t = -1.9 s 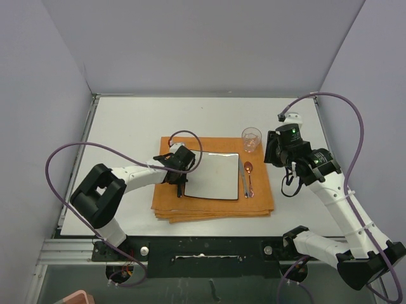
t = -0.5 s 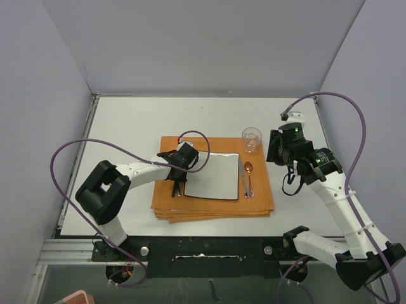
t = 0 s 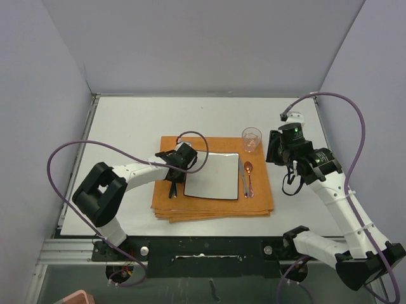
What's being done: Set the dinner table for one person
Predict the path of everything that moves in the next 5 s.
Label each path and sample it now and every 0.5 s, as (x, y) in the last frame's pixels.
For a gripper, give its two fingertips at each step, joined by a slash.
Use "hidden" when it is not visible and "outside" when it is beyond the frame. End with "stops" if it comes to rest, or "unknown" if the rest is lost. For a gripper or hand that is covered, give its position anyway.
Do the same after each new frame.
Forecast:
copper spoon: (250, 178) (250, 178) (250, 178) (250, 178) (250, 178) (250, 178) (251, 178) (257, 177) stops
robot's left gripper: (172, 178)/(176, 179) (179, 165)/(188, 167) (183, 192)/(192, 195) (184, 192)/(192, 194) (173, 165)/(183, 167) (155, 158)/(167, 160) (151, 159)/(163, 161) (151, 159)/(162, 161) (151, 159)/(162, 161) (151, 159)/(163, 161) (154, 158)/(166, 161)
robot's right gripper: (269, 154)/(280, 155) (258, 166)/(268, 166) (253, 179)/(262, 179) (255, 185)/(263, 185) (250, 177)/(256, 176) (248, 181)/(253, 181) (249, 180)/(251, 180) (256, 178)/(258, 178) (258, 178)/(261, 178) (258, 179)/(263, 179) (251, 163)/(257, 163)

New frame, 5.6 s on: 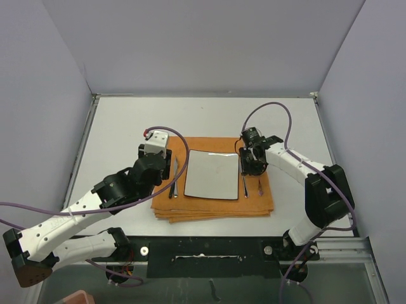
silver knife: (244, 178) (244, 178) (244, 178) (245, 178) (247, 178) (254, 177) stops
robot's left gripper: (155, 157)/(167, 160) (155, 157)/(167, 159) (154, 157)/(166, 159) (154, 156)/(166, 158) (153, 156)/(165, 158) (153, 156)/(165, 158) (154, 156)/(165, 158) (159, 162)/(170, 164) (169, 179)/(179, 181) (181, 188)/(190, 189) (180, 188)/(190, 188)
robot's right gripper: (245, 174)/(250, 174) (244, 181)/(249, 180) (244, 183)/(246, 183) (244, 183)/(247, 183) (246, 182)/(249, 182) (255, 182)/(257, 182) (252, 182)/(257, 182) (243, 161)/(251, 160) (241, 173)/(249, 172) (239, 175)/(247, 175) (239, 176)/(247, 176)

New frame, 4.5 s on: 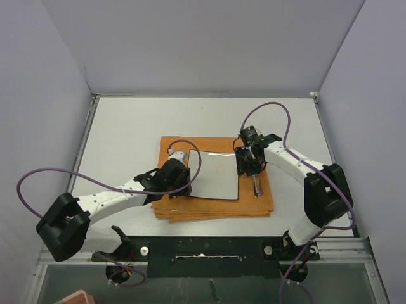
robot's left gripper: (181, 188)/(190, 189) (180, 188)/(189, 189) (177, 190)/(186, 191) (179, 190)/(188, 191) (184, 190)/(193, 191) (186, 189)/(192, 190) (186, 189)/(191, 190) (186, 190)/(191, 190) (186, 190)/(191, 190) (184, 188)/(192, 189) (174, 172)/(176, 172)
robot's right gripper: (239, 175)/(247, 175) (239, 176)/(247, 176) (237, 177)/(244, 177) (236, 180)/(243, 179) (235, 180)/(242, 180) (234, 180)/(240, 180) (233, 179)/(239, 179) (232, 176)/(238, 176) (233, 176)/(239, 176) (236, 176)/(242, 176) (244, 163)/(246, 162)

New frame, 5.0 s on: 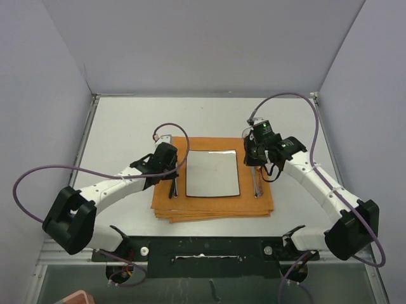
robot's left gripper: (174, 172)/(175, 172) (186, 170)/(188, 170) (183, 168)/(185, 168) (183, 166)/(184, 166) (183, 167)/(185, 168) (184, 169)/(185, 169) (185, 168)/(187, 168) (179, 165)/(187, 166) (169, 163)/(176, 164) (167, 177)/(173, 178) (173, 183)/(175, 183)
robot's right gripper: (245, 162)/(246, 162) (251, 160)/(253, 160) (252, 162)/(254, 161) (252, 162)/(254, 162) (253, 161)/(255, 161) (253, 161)/(255, 161) (253, 161)/(255, 161) (253, 162)/(255, 162) (250, 161)/(251, 161) stops

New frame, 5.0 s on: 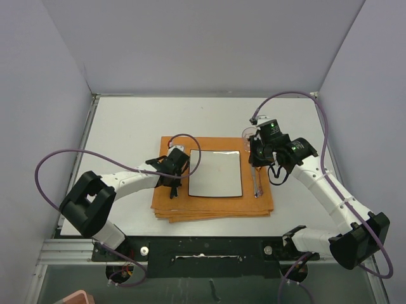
dark-handled gold fork: (175, 179) (175, 179) (178, 179) (181, 177) (185, 176) stops
robot's left gripper: (173, 182)/(175, 183) (173, 182)/(175, 182) (178, 170)/(180, 170) (181, 181)/(183, 181) (185, 178)/(187, 178) (183, 184)/(185, 183) (175, 177)/(185, 176) (167, 168)/(176, 168) (168, 174)/(179, 176) (135, 135)/(156, 138) (124, 157)/(143, 158)
robot's right gripper: (250, 161)/(252, 161) (250, 161)/(252, 161) (250, 161)/(252, 161) (250, 161)/(252, 161) (250, 161)/(252, 161) (251, 161)/(252, 161) (251, 161)/(252, 161) (252, 162)/(254, 161) (254, 162)/(259, 161) (262, 151)/(284, 145) (279, 157)/(304, 155)

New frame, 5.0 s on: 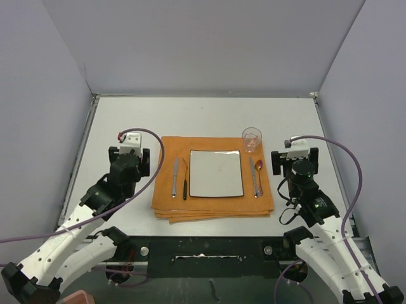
robot's left gripper: (124, 157)/(143, 158) (113, 146)/(136, 148) (105, 149)/(132, 149) (108, 147)/(133, 148) (116, 165)/(139, 164) (118, 166)/(140, 166) (122, 160)/(142, 162) stops
robot's right gripper: (279, 157)/(305, 155) (263, 149)/(289, 142) (275, 148)/(301, 147) (278, 141)/(303, 140) (267, 163)/(289, 160) (262, 164)/(283, 159) (261, 163)/(280, 158) (260, 162)/(279, 156) (260, 162)/(279, 156) (264, 160)/(284, 156) (268, 158)/(290, 157)

